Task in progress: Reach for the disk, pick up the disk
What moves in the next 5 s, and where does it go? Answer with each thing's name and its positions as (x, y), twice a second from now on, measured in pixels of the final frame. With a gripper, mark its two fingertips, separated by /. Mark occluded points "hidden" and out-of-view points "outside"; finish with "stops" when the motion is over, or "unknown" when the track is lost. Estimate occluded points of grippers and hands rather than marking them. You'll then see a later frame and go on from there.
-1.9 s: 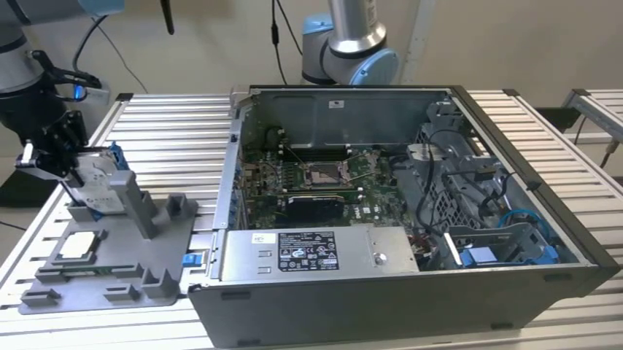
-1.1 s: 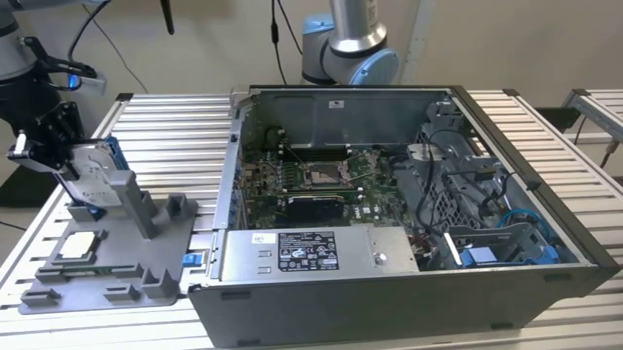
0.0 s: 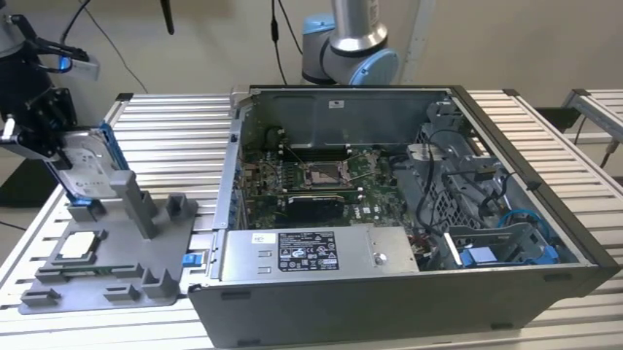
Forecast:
hard disk in blue caddy: (91, 164) (89, 160) (87, 156) (85, 152) (83, 149) (81, 145) (78, 139) (75, 133) (72, 127) (69, 121) (66, 116)
gripper: (74, 166)/(74, 166) (71, 162)/(71, 162) (69, 158)/(69, 158) (67, 156)/(67, 156) (65, 153)/(65, 153) (62, 147)/(62, 147) (58, 141)/(58, 141) (54, 135)/(54, 135) (50, 129)/(50, 129) (46, 123)/(46, 123) (43, 117)/(43, 117)

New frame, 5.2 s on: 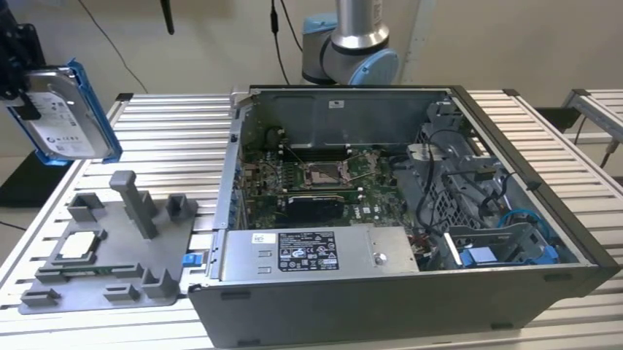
hard disk in blue caddy: (65, 114) (64, 111) (63, 110) (63, 110) (63, 110) (64, 110) (65, 110) (73, 109) (81, 109) (76, 101) (68, 89)
gripper: (42, 116)/(42, 116) (41, 114)/(41, 114) (40, 113)/(40, 113) (40, 113)/(40, 113) (40, 113)/(40, 113) (40, 113)/(40, 113) (42, 113)/(42, 113) (50, 112)/(50, 112) (58, 112)/(58, 112) (54, 105)/(54, 105) (45, 91)/(45, 91)

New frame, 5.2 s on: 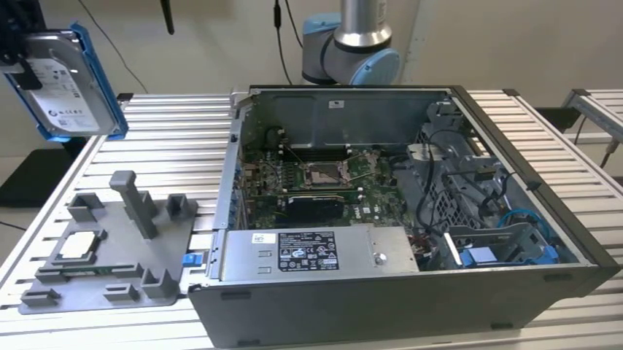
hard disk in blue caddy: (65, 84) (59, 73) (56, 66) (56, 66) (57, 66) (58, 65) (67, 65) (76, 64) (87, 64) (101, 63) (114, 62)
gripper: (41, 84)/(41, 84) (33, 71)/(33, 71) (31, 67)/(31, 67) (31, 67)/(31, 67) (30, 66)/(30, 66) (33, 66)/(33, 66) (41, 66)/(41, 66) (50, 66)/(50, 66) (64, 66)/(64, 66) (81, 66)/(81, 66) (95, 65)/(95, 65)

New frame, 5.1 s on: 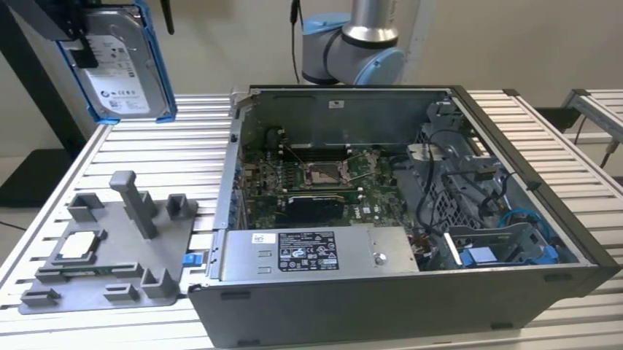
hard disk in blue caddy: (117, 62) (126, 61) (135, 60) (144, 58) (153, 57) (164, 56) (175, 56) (191, 56) (209, 56) (226, 55) (243, 54)
gripper: (97, 65)/(97, 65) (104, 62)/(104, 62) (108, 58)/(108, 58) (120, 57)/(120, 57) (131, 57)/(131, 57) (143, 57)/(143, 57) (157, 57)/(157, 57) (172, 56)/(172, 56) (189, 56)/(189, 56) (206, 55)/(206, 55) (224, 55)/(224, 55)

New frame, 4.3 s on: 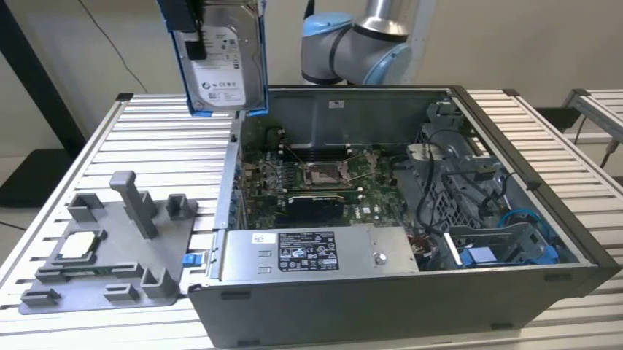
hard disk in blue caddy: (219, 55) (236, 55) (254, 54) (273, 53) (289, 53) (305, 53) (321, 53) (337, 52) (352, 52) (368, 52) (379, 51)
gripper: (200, 55)/(200, 55) (217, 55)/(217, 55) (235, 55)/(235, 55) (252, 54)/(252, 54) (269, 54)/(269, 54) (285, 53)/(285, 53) (300, 53)/(300, 53) (314, 53)/(314, 53) (329, 52)/(329, 52) (344, 52)/(344, 52) (359, 52)/(359, 52)

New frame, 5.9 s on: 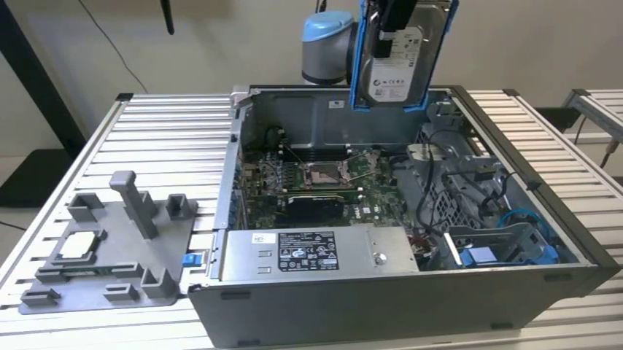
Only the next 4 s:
hard disk in blue caddy: (400, 51) (413, 51) (422, 51) (429, 49) (435, 45) (442, 44) (449, 44) (457, 44) (464, 44)
gripper: (380, 51)/(380, 51) (392, 51)/(392, 51) (401, 51)/(401, 51) (408, 51)/(408, 51) (415, 47)/(415, 47) (420, 42)/(420, 42) (429, 41)/(429, 41) (441, 41)/(441, 41) (450, 41)/(450, 41)

